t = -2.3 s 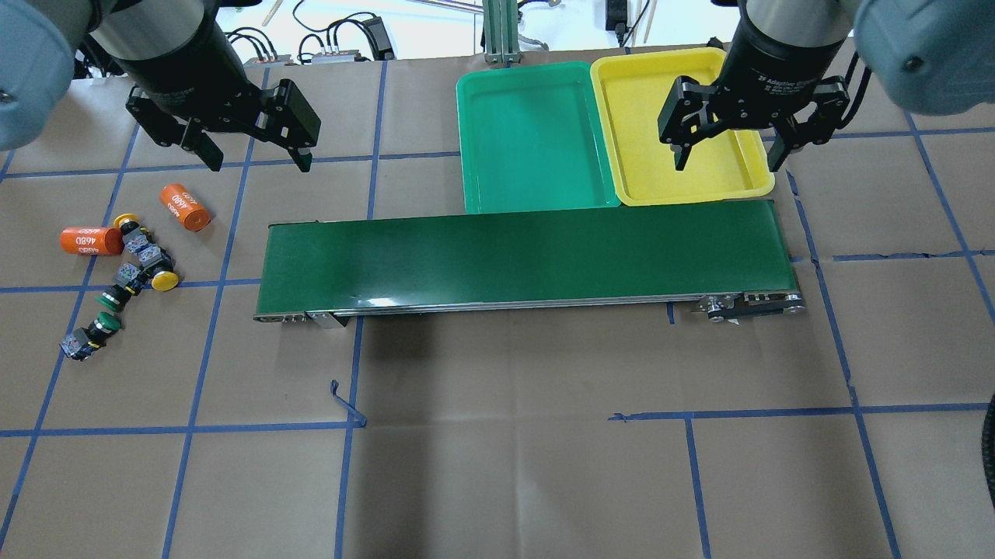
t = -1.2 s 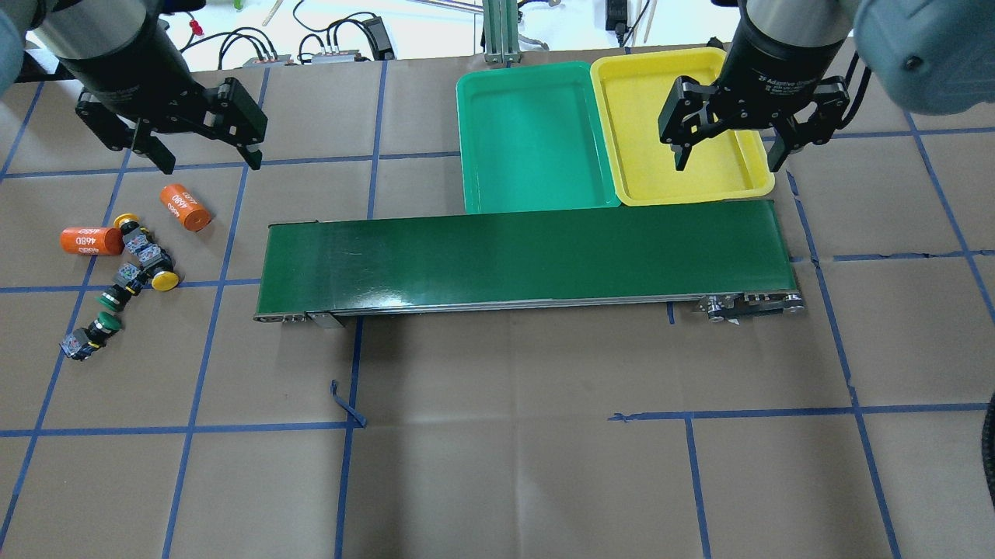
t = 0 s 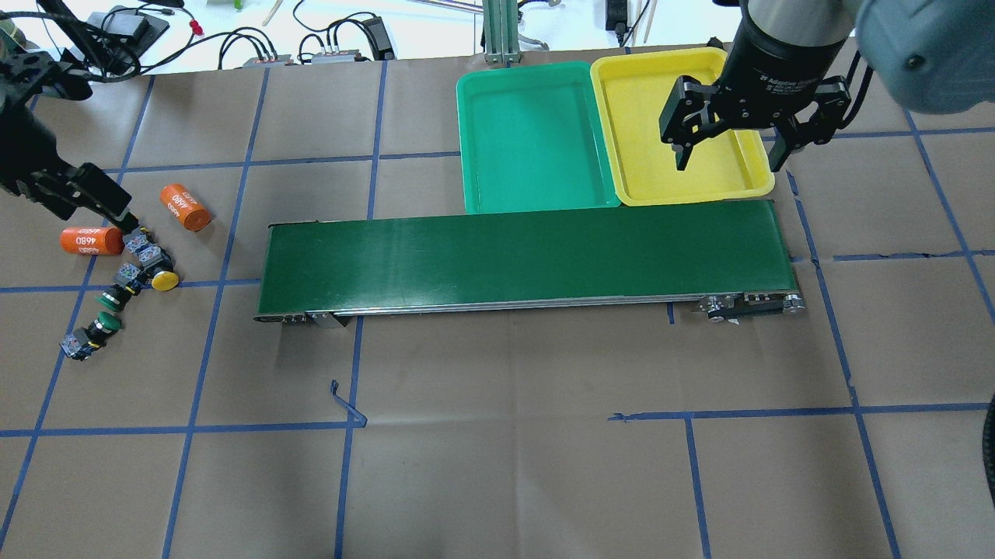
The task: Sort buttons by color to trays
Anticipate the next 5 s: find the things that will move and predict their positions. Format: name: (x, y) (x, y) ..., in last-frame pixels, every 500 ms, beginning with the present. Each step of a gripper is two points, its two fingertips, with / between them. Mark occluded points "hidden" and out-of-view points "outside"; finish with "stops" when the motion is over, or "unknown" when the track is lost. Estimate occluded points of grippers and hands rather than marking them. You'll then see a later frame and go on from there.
green push button: (90, 337) (90, 337) (90, 337) (90, 337) (89, 335) (94, 321) (175, 275) (261, 250) (307, 258) (340, 263) (366, 263)
robot's left gripper: (65, 236)/(114, 254) (55, 272)/(88, 297) (56, 308)/(85, 337) (71, 330)/(97, 357) (82, 336)/(98, 353) (81, 313)/(93, 327) (144, 266)/(151, 284) (259, 245)/(257, 267) (306, 251)/(300, 273) (307, 231)/(297, 275) (239, 210)/(234, 259)
robot's right gripper: (684, 162)/(769, 164) (684, 163)/(769, 164) (684, 163)/(769, 164) (684, 163)/(769, 165) (684, 163)/(769, 165) (683, 163)/(768, 165) (683, 164)/(768, 165) (682, 164)/(767, 165) (676, 172)/(759, 168) (653, 204)/(720, 171) (634, 241)/(674, 187)

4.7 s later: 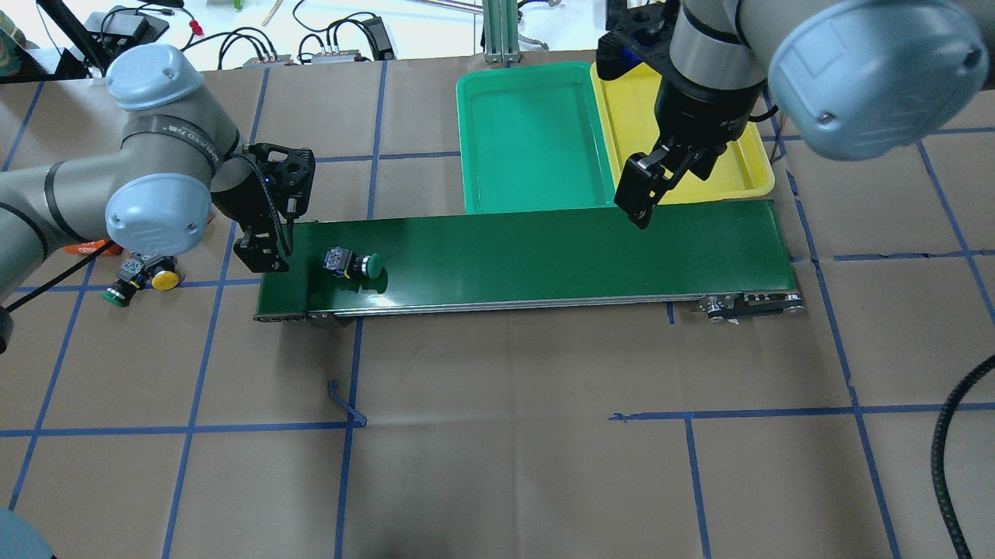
green push button: (353, 264) (373, 263) (416, 261) (444, 259) (479, 258) (514, 255) (544, 247) (572, 238) (600, 228) (608, 190) (576, 168)
orange cylinder: (90, 241) (90, 241) (90, 241) (90, 241) (90, 241) (90, 241) (100, 232) (112, 222) (124, 211) (196, 214) (253, 236)
robot's left gripper: (294, 222)/(285, 269) (202, 209)/(195, 258) (113, 199)/(108, 248) (91, 202)/(82, 248) (87, 221)/(76, 266) (91, 224)/(78, 268) (106, 223)/(95, 264) (101, 225)/(94, 249) (113, 210)/(106, 235) (203, 208)/(196, 234) (297, 241)/(291, 268)
robot's right gripper: (641, 218)/(699, 175) (629, 250)/(652, 190) (620, 249)/(621, 187) (614, 245)/(603, 185) (562, 249)/(554, 191) (527, 268)/(526, 213) (544, 279)/(543, 230) (576, 262)/(575, 232) (602, 247)/(601, 223) (613, 205)/(611, 179) (579, 152)/(575, 127)

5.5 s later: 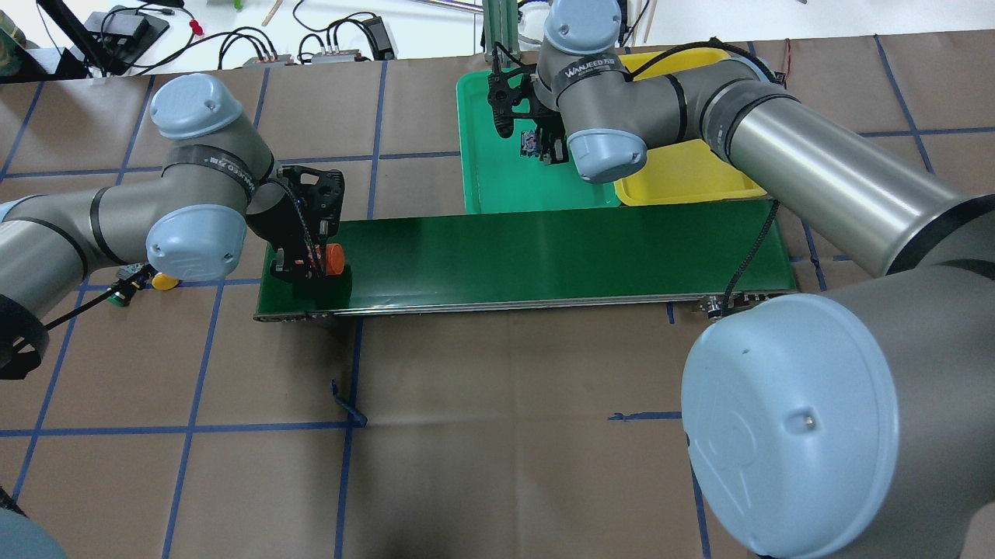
green push button: (541, 144) (535, 177) stops
orange cylinder: (314, 259) (337, 261) (368, 263) (412, 259) (446, 259) (478, 258) (512, 256) (547, 253) (582, 253) (612, 251) (635, 250)
orange cylinder: hidden hidden (185, 206) (185, 206) (185, 206) (185, 206) (185, 204) (190, 200) (247, 239) (298, 263) (321, 262)
robot's left gripper: (321, 249)/(316, 278) (280, 206)/(269, 255) (250, 162)/(221, 203) (219, 158)/(186, 194) (202, 177)/(170, 211) (209, 193)/(178, 224) (199, 199)/(180, 218) (204, 196)/(187, 218) (256, 237)/(248, 263) (314, 253)/(311, 280) (317, 234)/(313, 279)
robot's right gripper: (548, 155)/(543, 129) (551, 155)/(543, 103) (573, 171)/(565, 116) (607, 207)/(598, 145) (621, 213)/(612, 150) (621, 214)/(612, 151) (622, 220)/(613, 158) (624, 224)/(615, 163) (625, 230)/(616, 169) stops

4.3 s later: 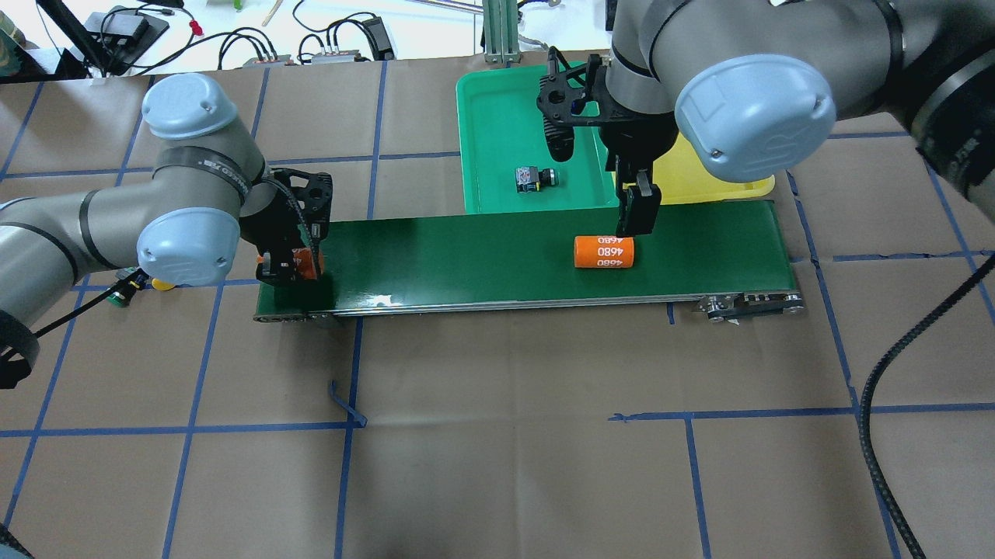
orange cylinder: (605, 252) (626, 250) (654, 249) (703, 246) (741, 244) (785, 252) (831, 263) (859, 272) stops
orange cylinder: (291, 264) (312, 262) (340, 260) (386, 261) (421, 260) (452, 258) (483, 256) (515, 254) (548, 253) (582, 252) (612, 251)
yellow push button: (157, 269) (157, 269) (157, 269) (157, 269) (157, 269) (158, 268) (159, 266) (158, 261) (163, 250) (219, 245) (290, 250)
robot's left gripper: (298, 254)/(295, 280) (323, 242)/(319, 281) (262, 222)/(264, 272) (198, 228)/(193, 278) (186, 235)/(152, 279) (175, 253)/(138, 291) (188, 259)/(157, 295) (178, 264)/(165, 279) (180, 250)/(170, 266) (244, 240)/(239, 258) (317, 250)/(316, 268)

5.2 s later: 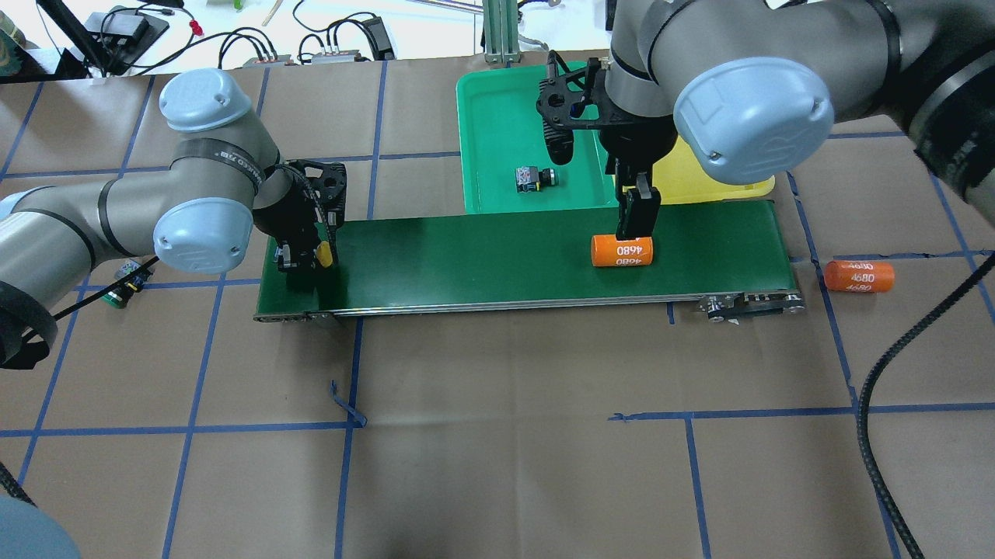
orange cylinder: (860, 276) (860, 276) (860, 276) (860, 276) (860, 276) hidden hidden hidden (872, 300) (873, 300) hidden
orange cylinder: (622, 250) (664, 248) (697, 246) (734, 244) (763, 242) hidden hidden hidden hidden (813, 199) (813, 199)
yellow push button: (306, 255) (335, 256) (367, 255) (402, 253) (435, 252) (464, 251) (489, 250) (526, 247) (560, 236) (635, 169) (678, 126)
green push button: (123, 286) (123, 286) (123, 286) (123, 286) (123, 286) (123, 286) (124, 287) (123, 280) (138, 270) (256, 256) (311, 256)
robot's left gripper: (321, 252)/(320, 271) (265, 228)/(265, 276) (156, 245)/(169, 288) (127, 257)/(157, 288) (116, 261)/(154, 284) (115, 269)/(152, 290) (120, 276)/(149, 293) (126, 277)/(143, 287) (155, 259)/(171, 273) (272, 244)/(279, 265) (323, 250)/(322, 272)
robot's right gripper: (625, 234)/(616, 173) (625, 234)/(616, 173) (622, 238)/(613, 178) (571, 237)/(570, 180) (513, 246)/(515, 189) (476, 260)/(476, 205) (493, 267)/(487, 215) (540, 271)/(535, 222) (576, 242)/(574, 224) (657, 181)/(652, 162) (697, 128)/(691, 111)

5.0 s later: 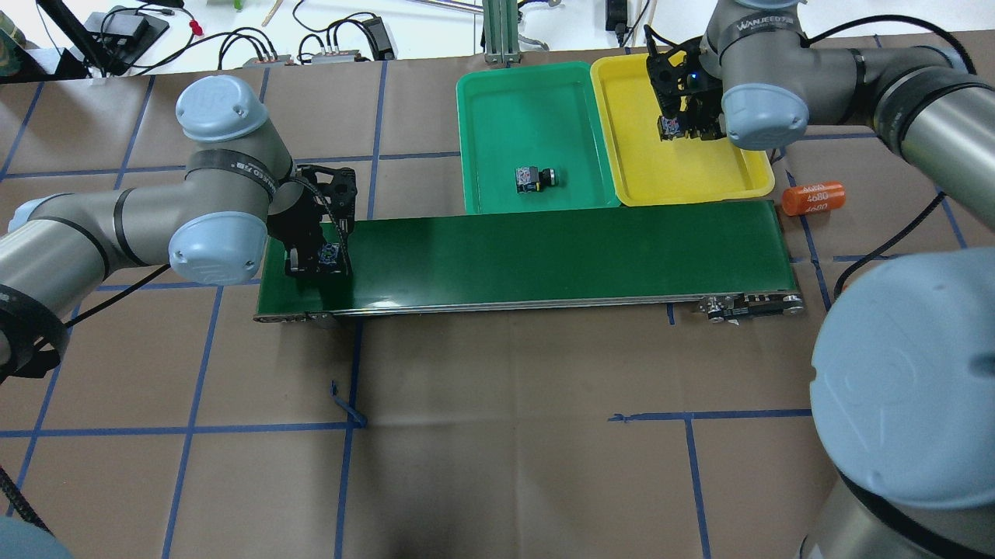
yellow push button: (679, 124) (676, 148) (676, 149) hidden hidden hidden hidden (676, 149) (676, 149) hidden hidden
green push button: (313, 256) (336, 259) (368, 258) (402, 256) (425, 255) (459, 253) (496, 251) (522, 249) (544, 236) (564, 205) (584, 173)
yellow push button: hidden hidden (134, 233) (134, 233) (134, 233) (133, 233) (127, 229) (137, 220) (184, 224) (244, 240) (304, 257)
robot's left gripper: (323, 250)/(322, 273) (304, 223)/(301, 271) (233, 205)/(214, 253) (184, 202)/(150, 241) (155, 216)/(118, 250) (155, 234)/(127, 260) (148, 232)/(132, 249) (166, 220)/(153, 239) (255, 229)/(249, 250) (319, 249)/(317, 270) (322, 238)/(320, 278)
robot's right gripper: (698, 129)/(692, 111) (712, 145)/(698, 106) (679, 141)/(671, 88) (592, 185)/(591, 128) (576, 218)/(575, 161) (553, 242)/(554, 185) (529, 272)/(532, 218) (529, 283)/(526, 229) (563, 282)/(555, 232) (607, 256)/(603, 224) (611, 179)/(607, 155)

